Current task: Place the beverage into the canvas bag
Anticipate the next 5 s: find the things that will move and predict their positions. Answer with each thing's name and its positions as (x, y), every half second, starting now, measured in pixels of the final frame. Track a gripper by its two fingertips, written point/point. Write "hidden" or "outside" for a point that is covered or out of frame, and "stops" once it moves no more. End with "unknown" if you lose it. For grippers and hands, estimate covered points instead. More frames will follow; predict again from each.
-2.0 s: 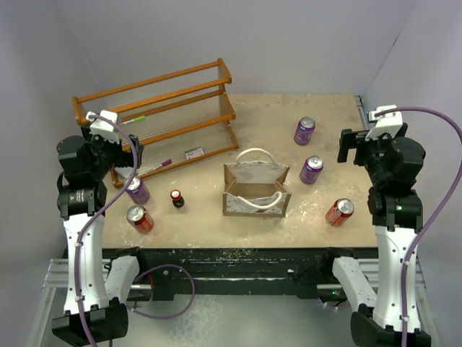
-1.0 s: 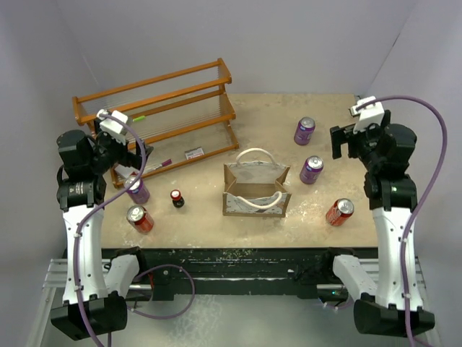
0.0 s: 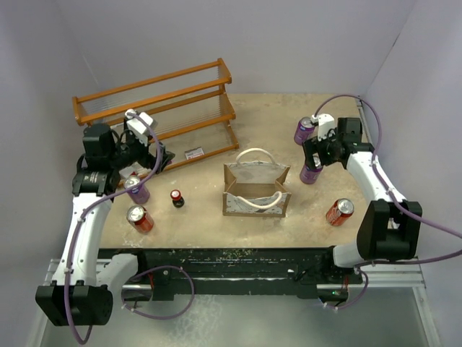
purple soda can: (311, 170) (311, 170) (311, 170) (313, 170) (312, 154) (280, 152) (259, 169) (248, 172) (239, 175) (234, 179) (232, 181)
canvas bag with rope handles: (256, 187) (256, 187) (256, 187) (256, 187) (256, 187) (256, 187) (256, 187) (250, 189) (249, 190) (246, 187) (244, 184)
robot's left gripper: (154, 137)/(174, 153) (171, 137)/(189, 155) (188, 143)/(203, 161) (198, 144)/(212, 163) (219, 161)/(233, 176) (225, 167)/(238, 177) (223, 176)/(235, 186) (219, 176)/(225, 182) (212, 176)/(223, 191) (213, 180)/(222, 196) (213, 179)/(221, 196)
robot's right gripper: (306, 163)/(327, 154) (305, 165)/(320, 158) (304, 167)/(321, 159) (306, 167)/(321, 161) (309, 154)/(324, 145) (281, 150)/(291, 133) (260, 174)/(263, 156) (246, 177)/(250, 158) (237, 179)/(242, 162) (231, 181)/(238, 165) (230, 183)/(237, 168)

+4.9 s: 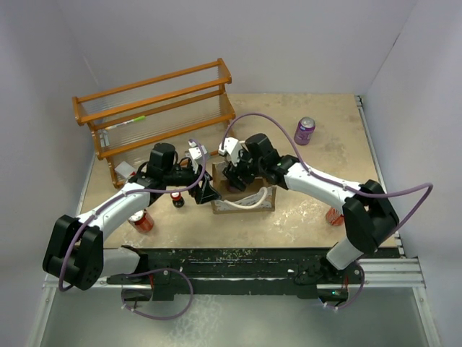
robot's left gripper: (213, 179)/(221, 196) (212, 178)/(221, 195) (212, 177)/(221, 194) (211, 177)/(220, 193) (210, 177)/(219, 193) (209, 175)/(218, 192) (209, 174)/(218, 191) (209, 173)/(218, 190) (210, 171)/(219, 188) (206, 164)/(215, 184) (204, 161)/(213, 183)
robot's right gripper: (230, 182)/(238, 167) (226, 183)/(234, 168) (221, 184)/(229, 170) (220, 185)/(229, 168) (217, 182)/(227, 162) (224, 188)/(231, 167) (226, 193)/(232, 172) (228, 194)/(233, 173) (232, 191)/(236, 168) (271, 149)/(287, 130) (293, 128)/(317, 120)

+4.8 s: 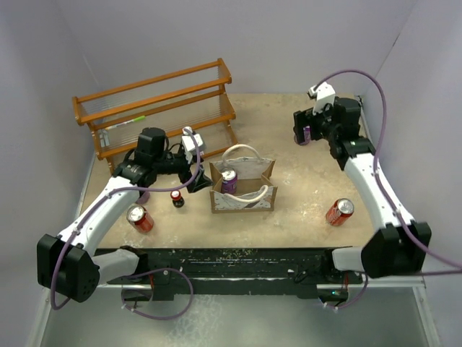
purple soda can: (304, 131) (304, 131) (304, 131) (304, 130) (305, 121) (273, 137) (256, 158) (250, 169) (248, 176) (240, 187) (237, 189)
robot's left gripper: (204, 161)/(213, 182) (203, 161)/(212, 183) (203, 161)/(212, 183) (203, 161)/(212, 183) (203, 160)/(212, 182) (204, 159)/(216, 177) (209, 165)/(219, 180) (210, 168)/(219, 181) stops
robot's right gripper: (294, 128)/(318, 118) (295, 128)/(319, 121) (297, 124)/(318, 120) (298, 128)/(313, 126) (303, 123)/(319, 118) (273, 142)/(283, 126) (255, 171)/(259, 152) (250, 175)/(253, 157) (247, 182)/(249, 164) (241, 193)/(241, 175) (236, 199)/(236, 182)

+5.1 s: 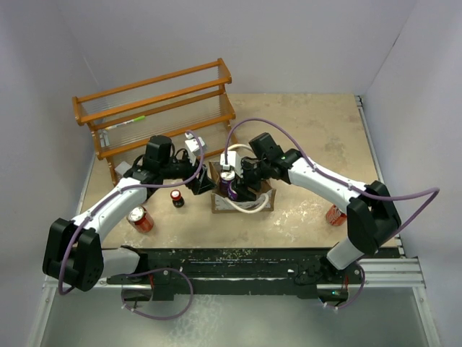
robot's left gripper: (207, 170)/(217, 186) (207, 170)/(217, 186) (207, 169)/(217, 185) (206, 168)/(216, 185) (205, 169)/(215, 187) (199, 159)/(211, 179) (185, 149)/(200, 170) (182, 148)/(197, 170) (182, 147)/(197, 170) stops
robot's right gripper: (236, 199)/(236, 183) (235, 200)/(237, 184) (235, 201)/(237, 183) (235, 200)/(237, 178) (236, 190)/(239, 168) (239, 179)/(243, 154) (285, 154)/(302, 134) (309, 174)/(330, 158) (331, 195)/(353, 181) (334, 213)/(355, 200) (333, 212)/(349, 202)

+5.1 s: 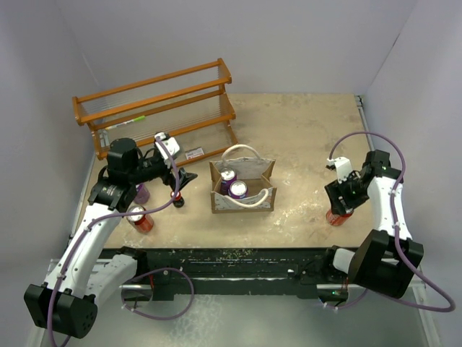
red cola can: (339, 212) (339, 212) (340, 208) (340, 172) (315, 162) (280, 161) (255, 168) (248, 173) (250, 172) hidden hidden
robot's left gripper: (183, 150)/(197, 174) (183, 151)/(197, 174) (183, 150)/(197, 174) (185, 151)/(198, 175) (188, 153)/(201, 175) (192, 157)/(204, 177) (194, 158)/(205, 177) stops
robot's right gripper: (333, 211)/(348, 202) (333, 212)/(349, 202) (335, 208)/(349, 199) (340, 172)/(356, 160) (313, 162)/(326, 147) (280, 164)/(288, 147) (257, 175)/(261, 156) (251, 177)/(254, 159) (252, 177)/(255, 158) (248, 180)/(249, 162) (247, 182)/(247, 164)

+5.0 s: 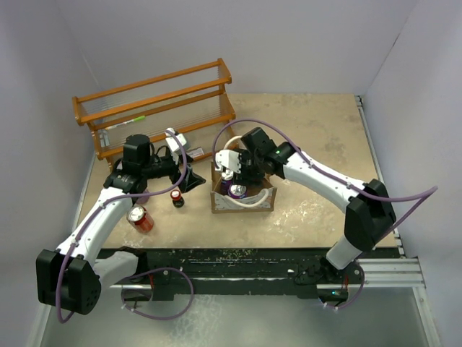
robot's left gripper: (194, 160)/(205, 179) (194, 160)/(205, 179) (194, 160)/(205, 179) (194, 159)/(205, 179) (194, 159)/(205, 179) (194, 159)/(205, 180) (193, 159)/(204, 180) (189, 156)/(202, 177) (168, 133)/(186, 154) (126, 155)/(149, 171) (122, 173)/(144, 184)
robot's right gripper: (247, 182)/(247, 164) (246, 185)/(246, 168) (244, 185)/(244, 168) (243, 185)/(244, 167) (239, 181)/(241, 158) (238, 175)/(240, 153) (242, 180)/(243, 161) (245, 175)/(247, 155) (266, 160)/(276, 139) (273, 155)/(286, 135) (273, 157)/(287, 136)

